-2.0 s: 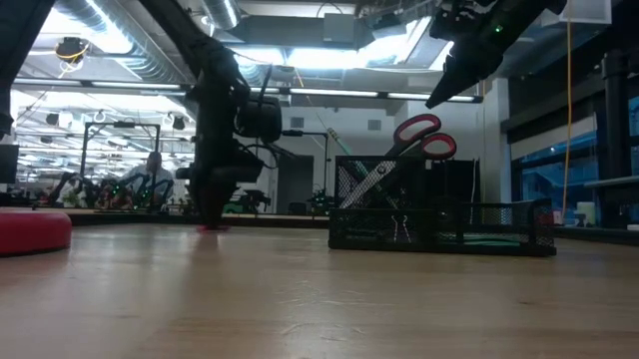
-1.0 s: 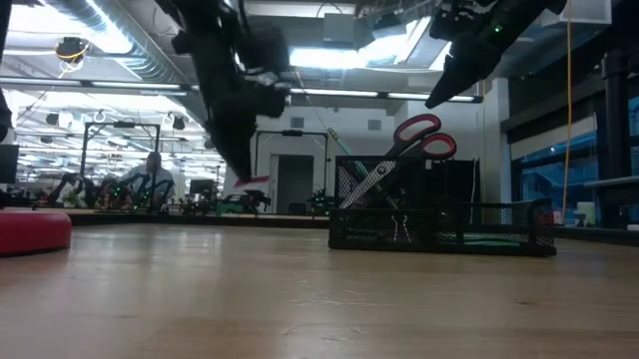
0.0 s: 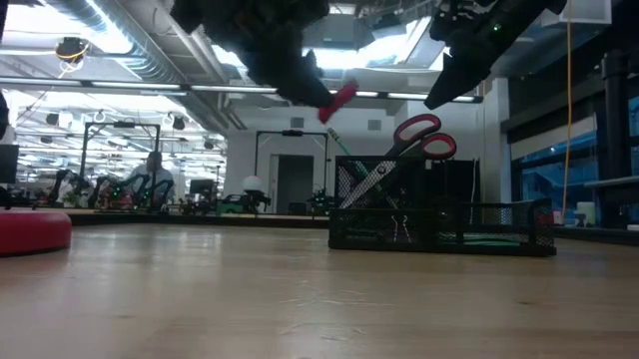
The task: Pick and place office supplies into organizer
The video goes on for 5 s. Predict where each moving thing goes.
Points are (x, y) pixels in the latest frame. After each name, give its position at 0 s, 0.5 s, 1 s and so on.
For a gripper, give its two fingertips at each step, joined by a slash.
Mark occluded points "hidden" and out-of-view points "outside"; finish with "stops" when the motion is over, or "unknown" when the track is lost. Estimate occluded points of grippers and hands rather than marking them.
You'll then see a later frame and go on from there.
pink eraser: (337, 102) (366, 183) (371, 195) (369, 218) (368, 227) stops
robot's left gripper: (334, 107)/(330, 103) (359, 182)/(359, 183) (357, 206)/(356, 208) (353, 182)/(351, 183) (306, 134)/(293, 122) (244, 159)/(216, 150) (216, 172)/(183, 155) (172, 157)/(132, 132) (71, 149)/outside (7, 132)/outside (112, 195)/(56, 174)
robot's right gripper: (427, 112)/(430, 114) (428, 113)/(431, 115) (428, 113)/(431, 115) (428, 114)/(431, 116) (430, 115)/(433, 117) (428, 116)/(435, 119) (429, 118)/(437, 121) (424, 113)/(432, 117) (424, 113)/(433, 118) (423, 113)/(434, 119) (415, 101)/(424, 109)

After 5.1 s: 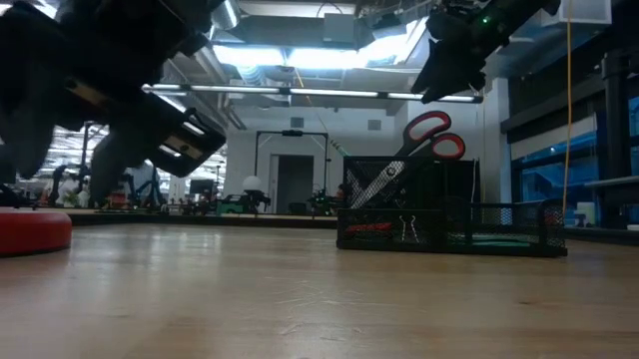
robot's left gripper: (98, 193)/(37, 172) (94, 169)/(24, 143) (22, 124)/outside outside outside outside outside outside outside outside outside

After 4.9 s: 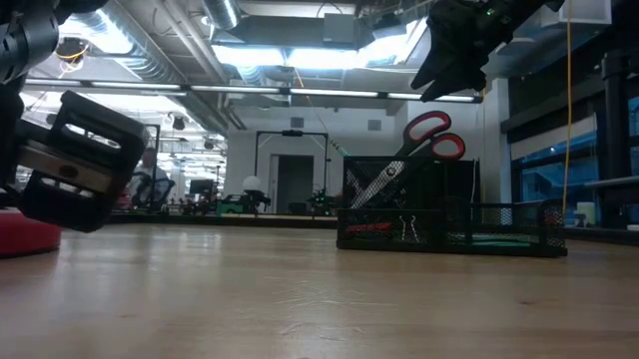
black binder clip: hidden hidden hidden hidden hidden (30, 282) (80, 269) (131, 256) (131, 256) (139, 256) (226, 231)
robot's left gripper: outside outside outside outside outside (121, 224)/(59, 212) (218, 198)/(204, 193) (207, 152)/(134, 126) (183, 217)/(94, 205) (181, 242)/(133, 237) (234, 207)/(221, 205)
robot's right gripper: (414, 94)/(422, 106) (413, 94)/(422, 106) (414, 94)/(422, 106) (414, 95)/(422, 106) (414, 95)/(422, 106) (414, 95)/(422, 106) (415, 96)/(421, 105) (415, 96)/(422, 106) (416, 97)/(423, 107) (421, 112)/(427, 121) (421, 113)/(427, 120)

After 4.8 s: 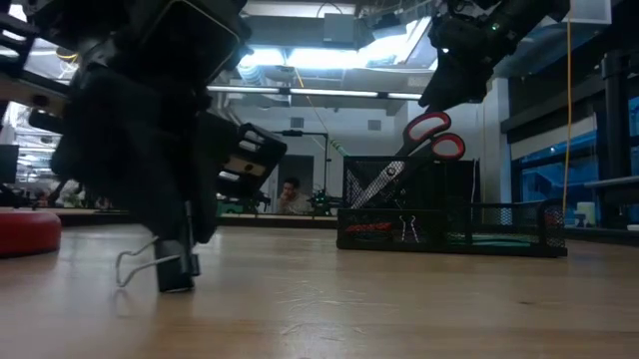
black binder clip: (169, 254) (312, 195) (344, 191) (367, 190) (367, 196) (370, 202) (369, 214) (363, 228) stops
robot's left gripper: (199, 233)/(182, 231) (321, 174)/(316, 172) (366, 149)/(366, 149) (372, 173)/(372, 174) (372, 176)/(371, 176) (376, 186)/(376, 187) (376, 188)/(376, 189) (358, 130)/(356, 129) (281, 112)/(281, 110) (232, 115)/(232, 113) (206, 107)/(206, 105)
robot's right gripper: (421, 112)/(427, 120) (422, 113)/(426, 120) (422, 114)/(426, 120) (422, 114)/(426, 120) (422, 114)/(426, 120) (422, 114)/(426, 120) (422, 114)/(426, 120) (423, 114)/(427, 120) (418, 95)/(423, 102) (461, 76)/(464, 86) (492, 75)/(493, 86)

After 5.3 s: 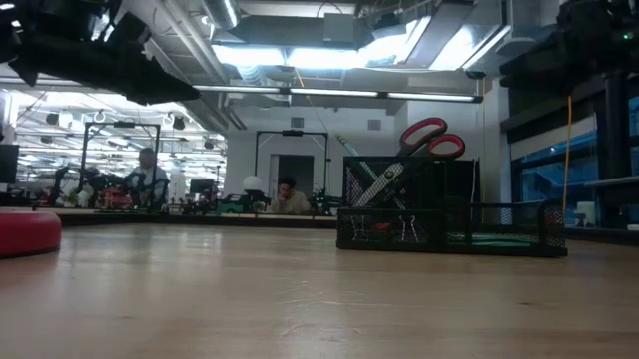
robot's left gripper: (197, 96)/(198, 94) (176, 93)/(177, 92) (164, 93)/(165, 91) (170, 122)/(172, 120) stops
robot's right gripper: (502, 79)/(502, 90) (510, 82)/(509, 93) (510, 82)/(509, 94) (506, 87)/(505, 98) (489, 110)/(490, 120) stops

